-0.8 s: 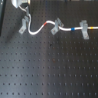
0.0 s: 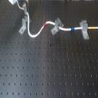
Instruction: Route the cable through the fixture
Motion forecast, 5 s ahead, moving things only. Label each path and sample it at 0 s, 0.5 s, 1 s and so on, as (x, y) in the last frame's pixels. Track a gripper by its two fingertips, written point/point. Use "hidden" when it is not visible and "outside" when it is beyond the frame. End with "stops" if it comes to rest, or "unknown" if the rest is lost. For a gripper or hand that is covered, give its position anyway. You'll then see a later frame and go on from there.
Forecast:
white cable with colored bands: (48, 23) (48, 23) (47, 23) (47, 23) (47, 23) (47, 22) (46, 22) (46, 22) (45, 22) stops
robot gripper: (26, 14)/(27, 13) (23, 13)/(24, 11) (20, 11)/(21, 9) (19, 11)/(20, 9) (20, 11)/(21, 9) (22, 10)/(22, 9) (21, 10)/(22, 8) (21, 10)/(21, 8) (19, 11)/(20, 9) (18, 12)/(19, 10) (18, 14)/(18, 12)

